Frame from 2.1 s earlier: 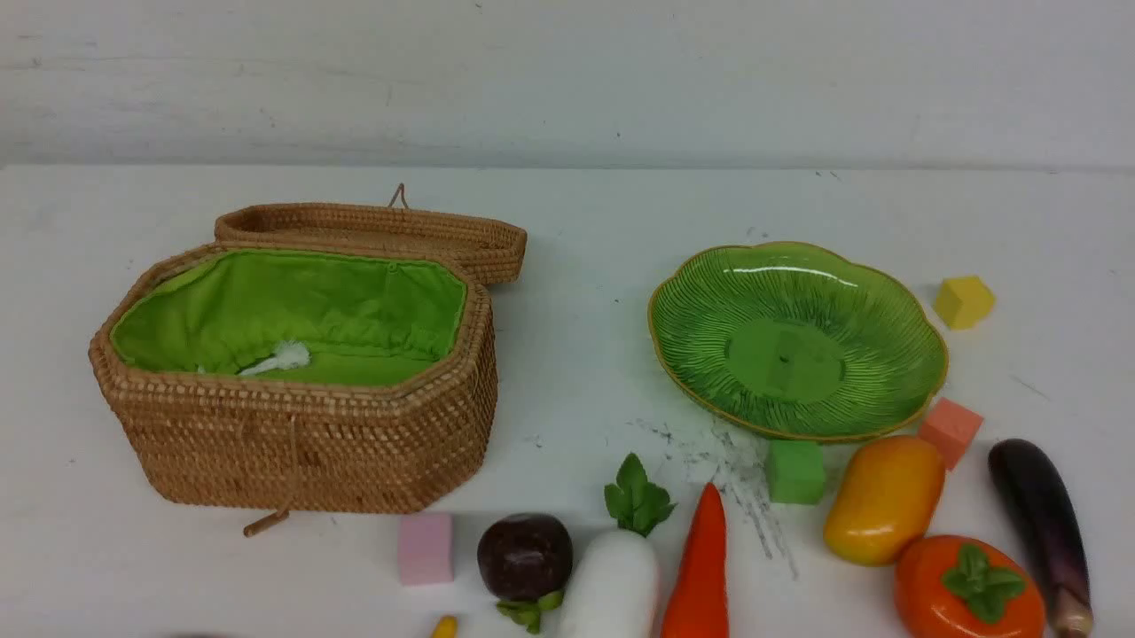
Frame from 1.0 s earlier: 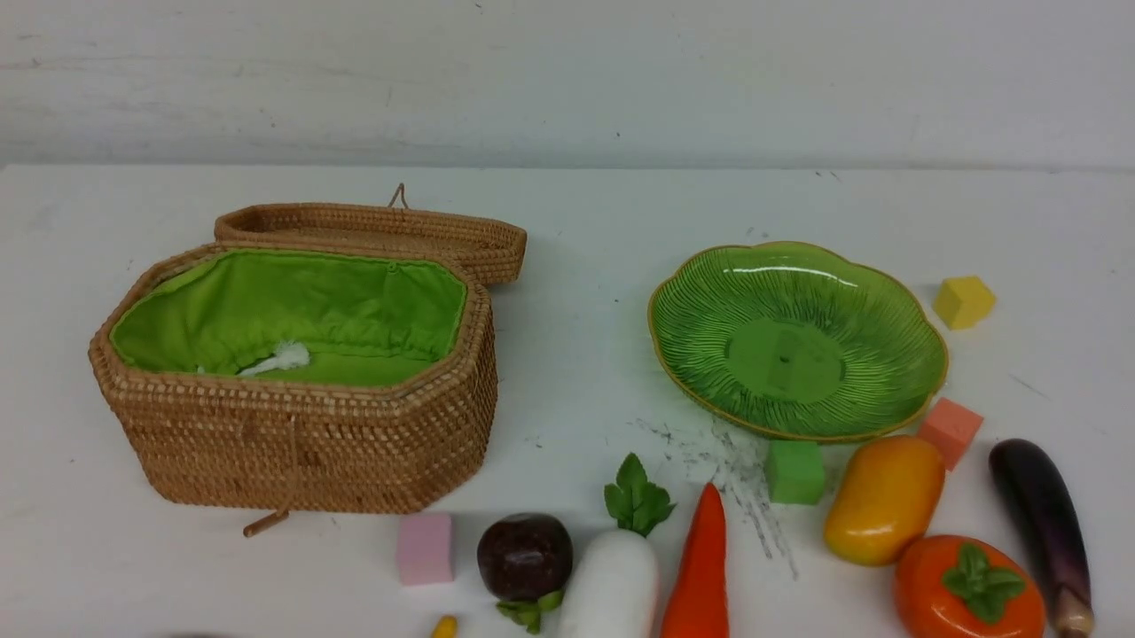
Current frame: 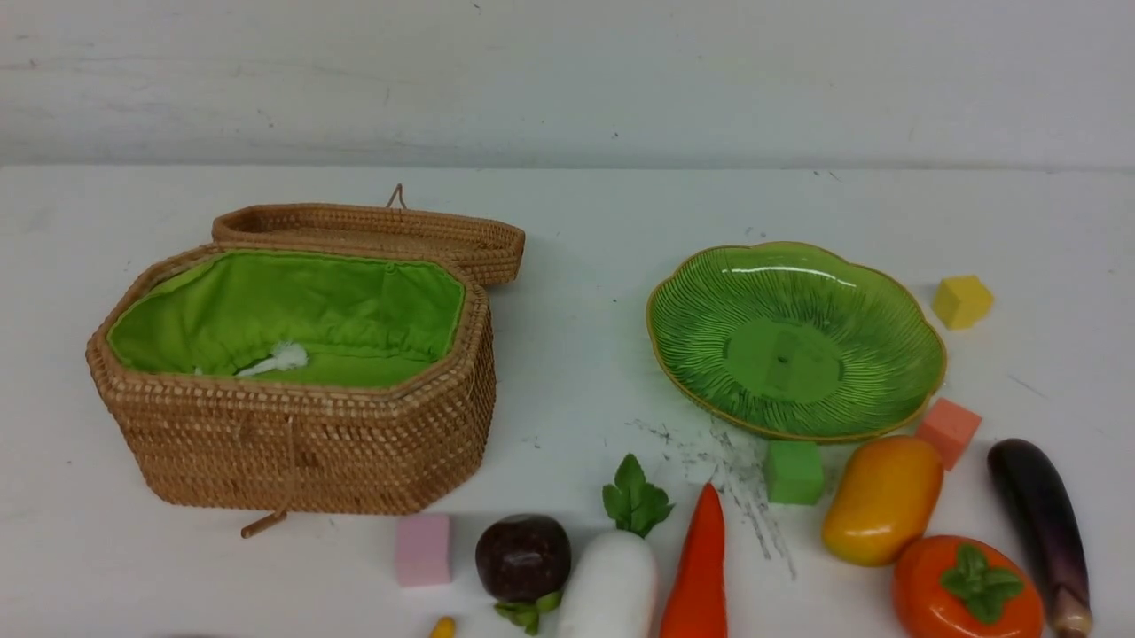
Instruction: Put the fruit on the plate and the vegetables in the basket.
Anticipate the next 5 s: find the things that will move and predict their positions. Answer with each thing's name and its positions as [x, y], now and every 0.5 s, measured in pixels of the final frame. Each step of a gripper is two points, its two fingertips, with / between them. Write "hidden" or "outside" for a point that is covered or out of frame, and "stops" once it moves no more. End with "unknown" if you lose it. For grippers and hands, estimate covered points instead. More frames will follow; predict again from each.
yellow banana: [443, 627] [443, 627] [443, 627] [443, 627] [443, 627] [443, 627] [340, 629] [184, 632] [260, 390] [539, 284] [695, 299]
robot's left gripper: outside outside outside [42, 464]/[87, 436] outside outside/[239, 598] outside outside [162, 251]/[217, 238] [531, 124]/[575, 130] [718, 188]/[754, 202]

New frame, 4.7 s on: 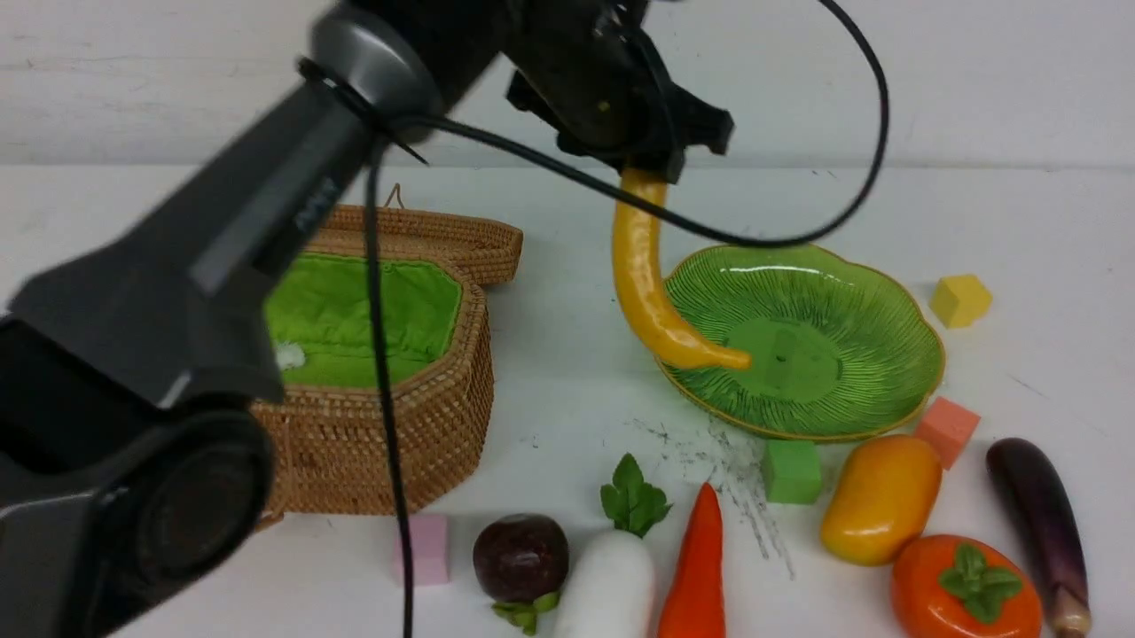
yellow banana: [658, 289] [714, 305] [759, 333] [791, 362] stops
orange-red carrot: [699, 574] [699, 574] [699, 574] [699, 574] [699, 574] [699, 574] [705, 576] [738, 583] [543, 343] [349, 227] [308, 275]
robot's left gripper: [637, 158]/[678, 168] [723, 186]/[761, 197] [689, 204]/[766, 223] [575, 51]/[671, 73] [475, 497]/[563, 533] [575, 597]/[668, 628] [701, 558]/[789, 601] [695, 598]/[765, 634] [719, 381]/[780, 407] [256, 142]/[317, 143] [289, 241]/[343, 243]

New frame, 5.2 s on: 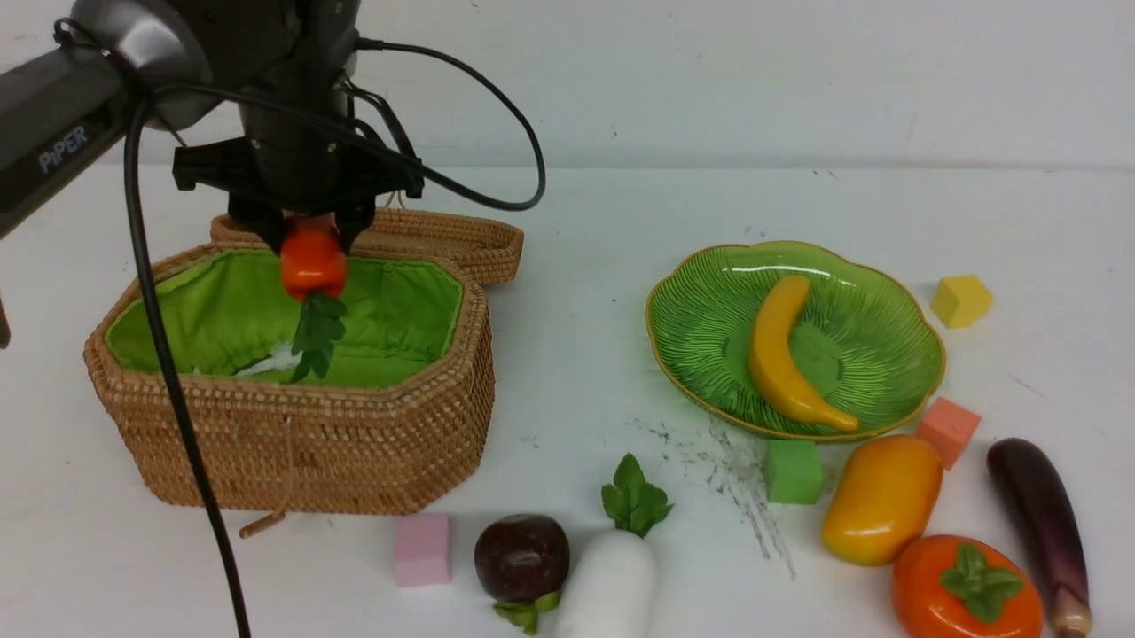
orange-red carrot: [314, 282] [358, 298] [245, 367] [245, 367] [245, 367] [245, 367] [245, 367] [245, 367] [245, 365] [245, 365] hidden
white radish: [614, 567] [614, 567] [614, 567] [614, 567] [602, 473] [591, 379] [455, 328] [287, 289] [371, 328] [365, 328] [357, 324]
robot's left gripper: [289, 240]/[345, 241] [298, 144]/[393, 128] [546, 476]/[641, 495] [582, 542]/[665, 579] [599, 584]/[675, 617] [639, 413]/[721, 445] [225, 202]/[312, 201] [231, 240]/[329, 239] [370, 266]/[463, 255] [522, 525]/[609, 558] [487, 518]/[568, 552]

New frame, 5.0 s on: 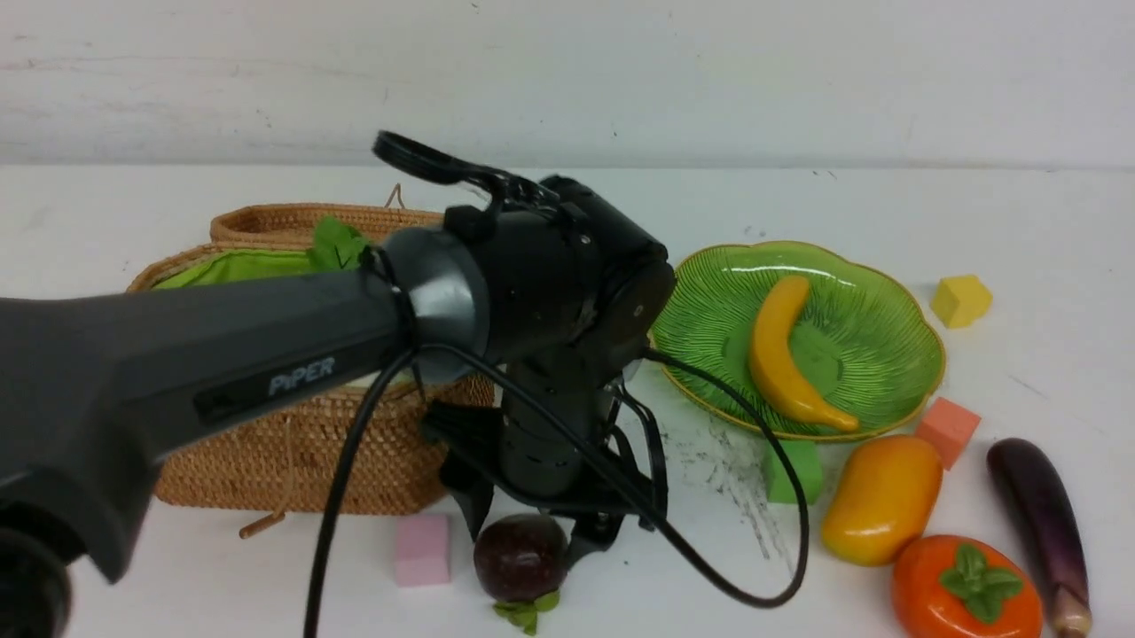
dark purple mangosteen: [523, 565] [590, 500] [656, 434] hidden hidden [725, 360] stops
robot's left gripper: [487, 518]/[568, 552] [493, 549]/[567, 586] [622, 415]/[699, 440] [685, 335]/[755, 345] [661, 338]/[740, 348] [521, 286]/[532, 290] [134, 495]/[134, 495] outside outside [1, 610]/[1, 610] outside

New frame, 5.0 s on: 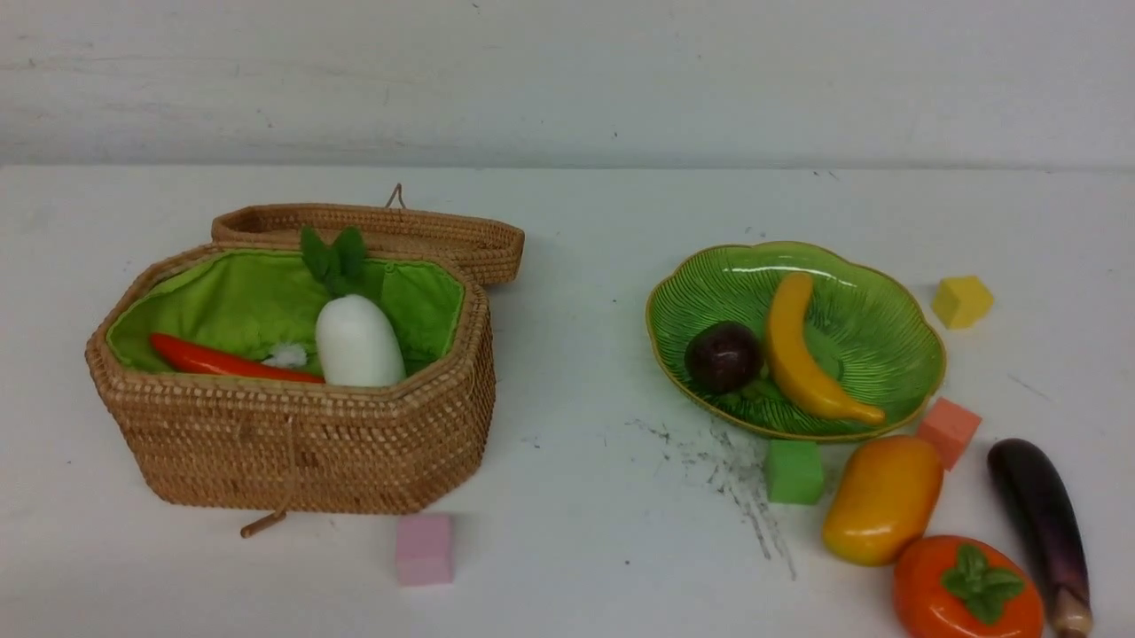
purple eggplant: [1045, 530] [1045, 530] [1045, 530] [1045, 530] [1045, 530] [1045, 530] [1045, 530] [1054, 519] [1079, 493] [926, 397] [504, 198]
robot's right gripper: outside outside outside outside outside outside outside [1064, 461]/[1116, 472] [996, 559]/[1092, 574] [1093, 137]/outside [450, 86]/[496, 67]

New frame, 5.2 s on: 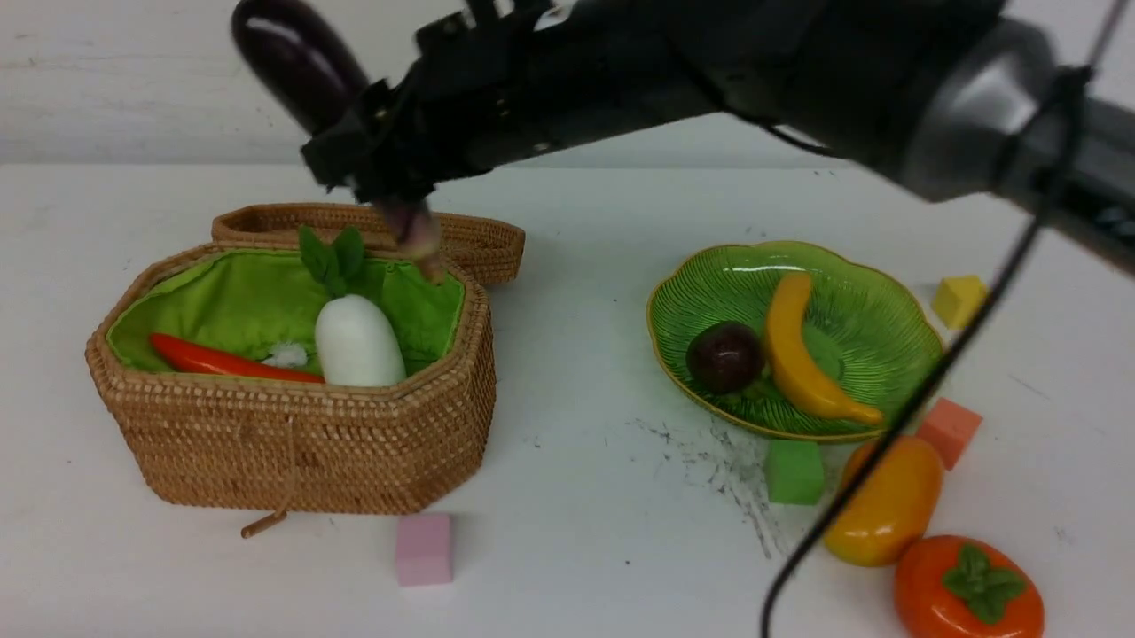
orange persimmon: [968, 594] [968, 594] [968, 594] [951, 589] [933, 585] [970, 428] [968, 285] [900, 323] [881, 348] stops
robot's right gripper: [319, 157]/[362, 128] [278, 295]/[337, 243] [626, 166]/[695, 145] [960, 532]/[1048, 533] [916, 590]/[992, 617] [931, 577]/[1000, 591] [980, 233]/[1049, 253] [853, 301]/[925, 324] [872, 342]/[944, 380] [853, 451]/[936, 494] [858, 489]/[940, 525]

